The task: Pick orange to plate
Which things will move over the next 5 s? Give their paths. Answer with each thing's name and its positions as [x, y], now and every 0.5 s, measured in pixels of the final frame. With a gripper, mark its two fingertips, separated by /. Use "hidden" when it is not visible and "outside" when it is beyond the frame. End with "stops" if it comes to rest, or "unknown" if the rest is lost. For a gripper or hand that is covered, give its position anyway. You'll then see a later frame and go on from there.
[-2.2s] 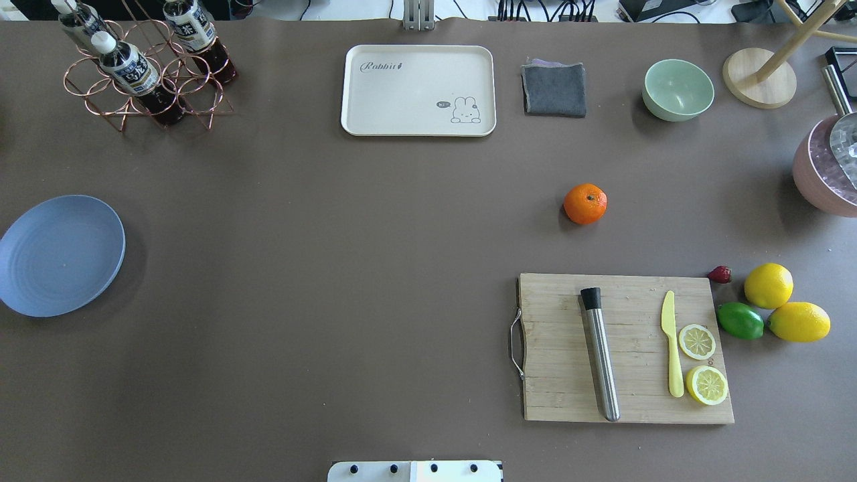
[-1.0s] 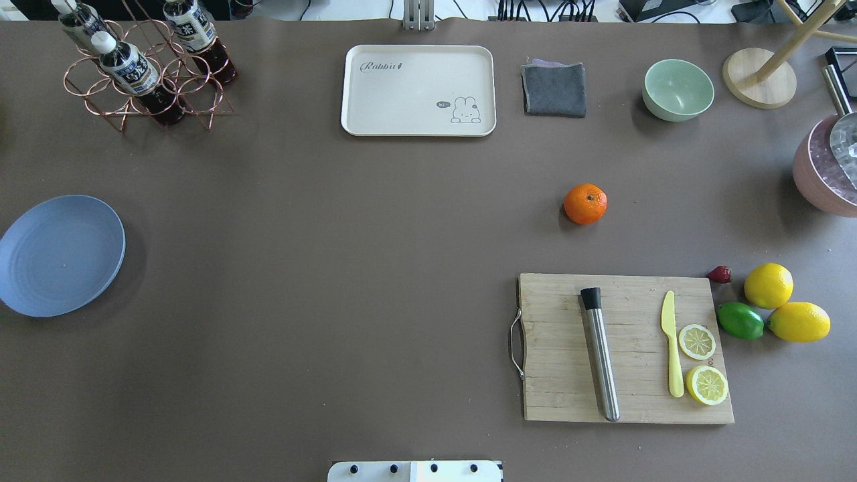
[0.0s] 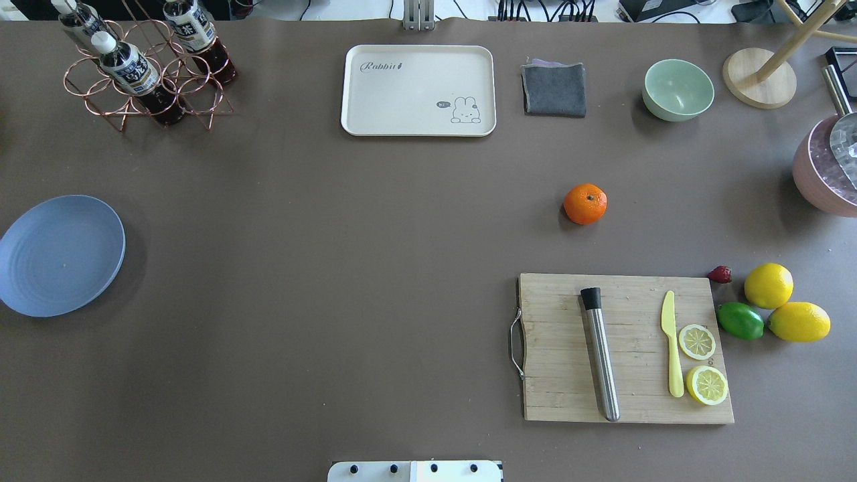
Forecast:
robot's left gripper: outside outside outside outside outside outside outside outside outside outside/[0, 194] outside/[33, 212]
robot's right gripper: outside outside outside outside outside outside outside outside outside outside [834, 134]/outside

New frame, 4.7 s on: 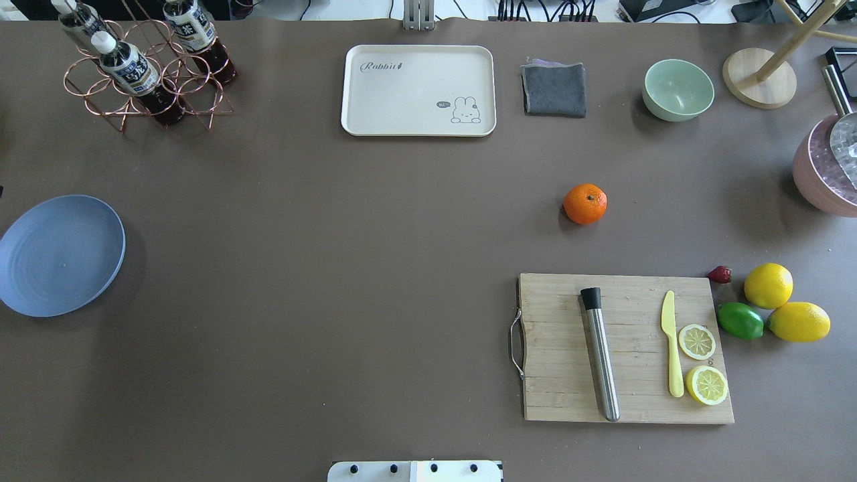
blue plate: [60, 256] [60, 256] [60, 256] [60, 256] [73, 259] [85, 251] [93, 232] [112, 214] [239, 199] [312, 211] [413, 241]
robot's left gripper: outside/[18, 202] [3, 211]/[41, 220] [5, 225]/[43, 234] [14, 239]/[50, 247] [34, 251]/[47, 254] [37, 245]/[42, 246] [40, 225]/[42, 225] [75, 207]/[76, 207] [193, 207]/[195, 207] [315, 220]/[317, 220] [358, 263]/[360, 262]
robot's right gripper: outside [821, 132]/outside [801, 126]/[856, 130] [786, 126]/[840, 130] [773, 128]/[828, 133] [770, 127]/[825, 132] [758, 122]/[812, 127] [703, 130]/[758, 134] [655, 147]/[710, 148] [627, 159]/[681, 159] [613, 173]/[666, 172]

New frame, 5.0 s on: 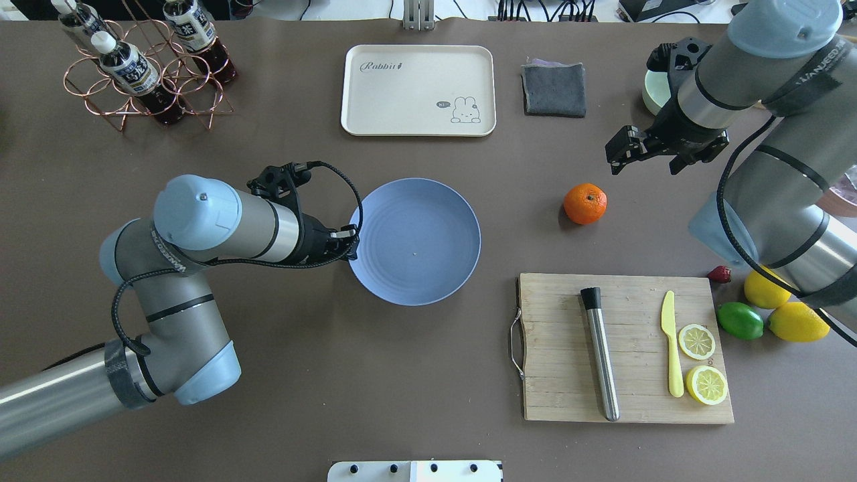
blue plate: [414, 241] [433, 271] stops
orange: [585, 204] [585, 204] [585, 204] [585, 204] [585, 204] [585, 204] [577, 204] [536, 208] [495, 212] [456, 218] [441, 240]
robot's left gripper: [359, 264]/[361, 263] [372, 280]/[374, 279] [343, 251]/[374, 239] [326, 235]/[369, 218] [324, 234]/[367, 217] [324, 235]/[367, 218] [324, 234]/[367, 217] [322, 225]/[365, 210] [283, 174]/[329, 171] [233, 128]/[280, 124] [174, 145]/[220, 150]
robot's right gripper: [612, 173]/[666, 172] [608, 179]/[662, 178] [605, 186]/[658, 185] [577, 196]/[625, 195] [561, 210]/[607, 210] [557, 209]/[603, 208] [557, 204]/[603, 203] [552, 192]/[590, 192] [502, 174]/[542, 176] [433, 217]/[474, 219] [412, 257]/[452, 257]

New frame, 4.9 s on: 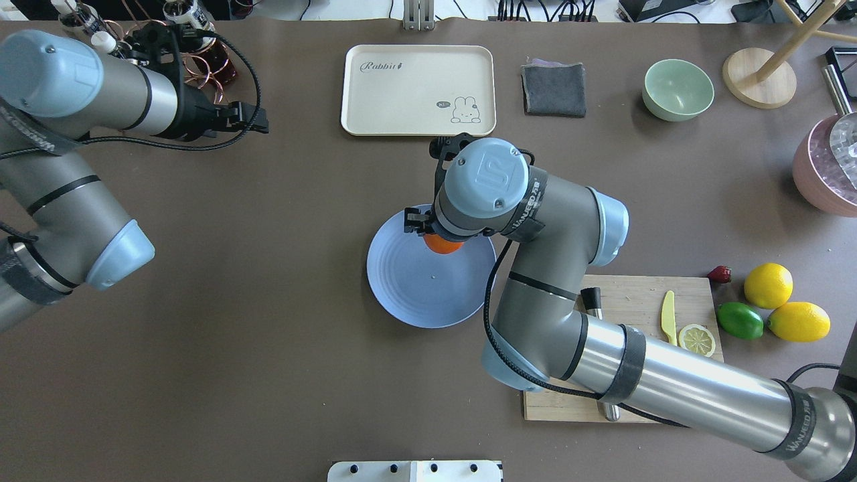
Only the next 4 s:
orange: [443, 233] [436, 259] stops
robot's left gripper: [186, 141]/[232, 144] [158, 149]/[204, 153] [120, 128]/[167, 136] outside/[56, 106] outside outside outside outside outside
robot's right gripper: [413, 251]/[454, 252] [416, 262]/[456, 262] [404, 245]/[454, 247] [441, 184]/[499, 191] [614, 134]/[677, 134] [809, 119]/outside outside outside outside

